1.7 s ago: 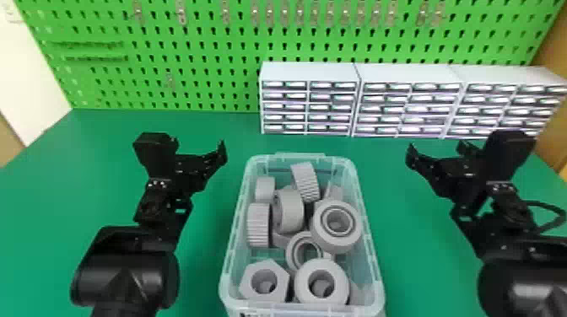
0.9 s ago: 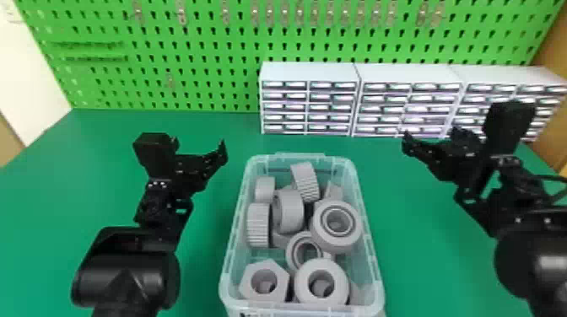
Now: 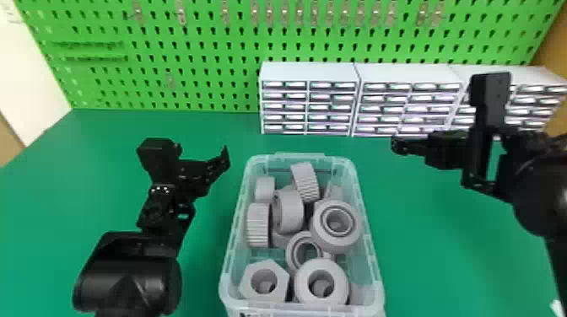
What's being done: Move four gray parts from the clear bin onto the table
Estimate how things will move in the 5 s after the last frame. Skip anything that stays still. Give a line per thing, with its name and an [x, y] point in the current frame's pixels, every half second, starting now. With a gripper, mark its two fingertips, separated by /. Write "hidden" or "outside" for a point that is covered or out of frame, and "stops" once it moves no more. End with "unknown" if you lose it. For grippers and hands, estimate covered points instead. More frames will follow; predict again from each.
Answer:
robot's left gripper: [185, 145]/[227, 147] [185, 144]/[227, 146] [185, 142]/[227, 144] [184, 142]/[226, 144] [184, 141]/[226, 144] [182, 134]/[224, 138] [176, 139]/[218, 142] [179, 144]/[222, 146] [179, 141]/[221, 142] stops
robot's right gripper: [393, 138]/[431, 133] [392, 147]/[430, 144] [379, 156]/[417, 153] [365, 155]/[402, 149] [346, 173]/[381, 164] [345, 189]/[379, 180] [337, 196]/[371, 187] [338, 201]/[372, 192] [334, 208]/[367, 197] [324, 214]/[357, 201] [327, 221]/[359, 206]

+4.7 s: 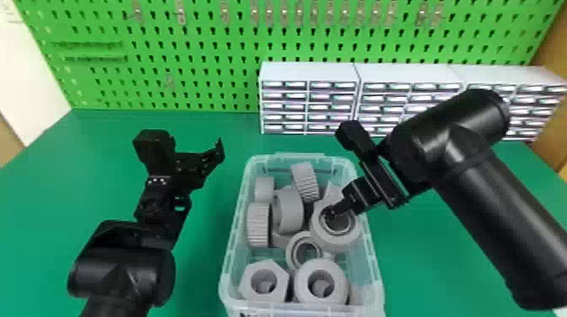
gray bearing: [337, 226] [335, 226] [335, 229] [336, 237] [337, 244] [338, 245] [338, 245] [338, 245] [336, 245] [332, 249] [329, 248]
thick gray ring: [322, 284] [322, 284] [322, 284] [315, 285] [309, 286] stops
robot's right gripper: [325, 219]/[357, 205] [326, 218]/[358, 202] [318, 223]/[347, 204] [322, 221]/[351, 203] [329, 218]/[358, 199] [320, 224]/[347, 203] [323, 229]/[349, 208] [325, 231]/[349, 209] [319, 238]/[339, 219] [322, 233]/[329, 226] [324, 231]/[329, 226]

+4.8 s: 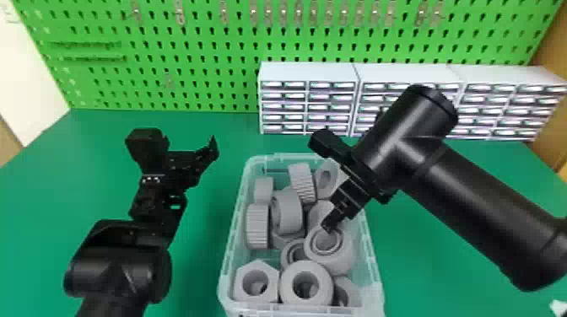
gray bearing: [330, 249] [329, 248] [326, 236] [328, 218] [330, 199] [344, 181] [363, 176] [387, 172] [417, 179] [434, 194] [437, 207]
robot's right gripper: [323, 230]/[329, 225] [323, 229]/[328, 224] [323, 215]/[329, 211] [327, 197]/[332, 193] [329, 178]/[335, 174] [347, 159]/[353, 157] [366, 156]/[372, 154] [393, 154]/[400, 152] [425, 159]/[433, 159] [442, 177]/[451, 177] [446, 190]/[454, 190]

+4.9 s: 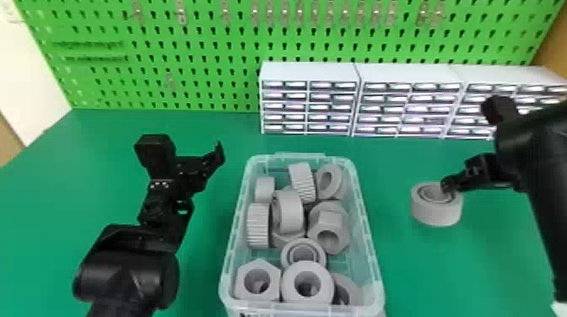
gray bearing: [436, 204] [444, 218] [437, 224] [431, 229] stops
robot's right gripper: [444, 187]/[452, 187] [452, 201]/[460, 201] [447, 212]/[455, 213] [440, 215]/[448, 215] [438, 217]/[445, 218] [432, 221]/[449, 222] [434, 206]/[460, 208] [426, 164]/[452, 163] [401, 132]/[426, 131] [372, 111]/[397, 109] [340, 111]/[364, 106]

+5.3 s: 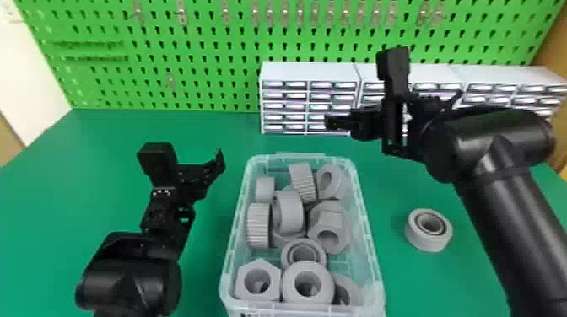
robot's left gripper: [179, 152]/[221, 151] [180, 152]/[221, 151] [179, 152]/[220, 151] [177, 152]/[219, 151] [176, 153]/[218, 152] [175, 153]/[217, 152] [175, 154]/[216, 153] [173, 154]/[215, 153] [158, 149]/[200, 146] [145, 144]/[189, 141] [135, 140]/[179, 136]
robot's right gripper: [327, 116]/[351, 111] [306, 120]/[330, 114] [284, 133]/[307, 126] [278, 149]/[301, 142] [276, 163]/[299, 156] [277, 176]/[300, 168] [288, 193]/[311, 183] [299, 203]/[321, 193] [294, 217]/[316, 205] [297, 230]/[318, 217] [300, 244]/[320, 231]

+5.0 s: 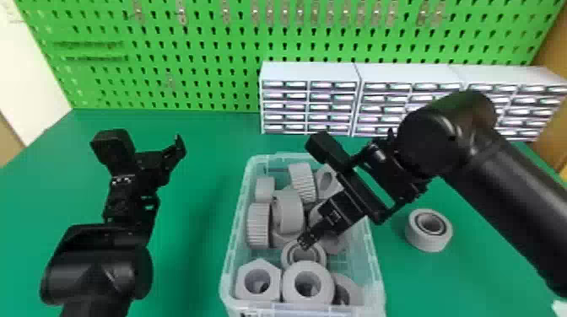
thick gray ring: [307, 286] [307, 286] [307, 286] [307, 286] [307, 286] [307, 286] [307, 284] [307, 281] [307, 276] [309, 262] [311, 244]
gray hex nut: [258, 282] [258, 282] [258, 282] [258, 282] [258, 282] [258, 282] [257, 280] [257, 277] [256, 274] [258, 268] [264, 265]
robot's left gripper: [135, 140]/[179, 136] [129, 137]/[174, 132] [125, 132]/[170, 128] [122, 131]/[168, 127] [121, 129]/[167, 124] [122, 125]/[168, 120] [121, 122]/[166, 117] [120, 122]/[166, 117] [127, 126]/[172, 121] [138, 136]/[182, 131] [141, 138]/[185, 134]
robot's right gripper: [300, 244]/[320, 231] [293, 258]/[313, 243] [303, 265]/[322, 250] [309, 276]/[328, 261] [309, 280]/[328, 265] [306, 278]/[326, 263] [308, 279]/[326, 265] [311, 273]/[318, 268] [310, 262]/[317, 257] [313, 249]/[321, 245] [319, 227]/[326, 224]

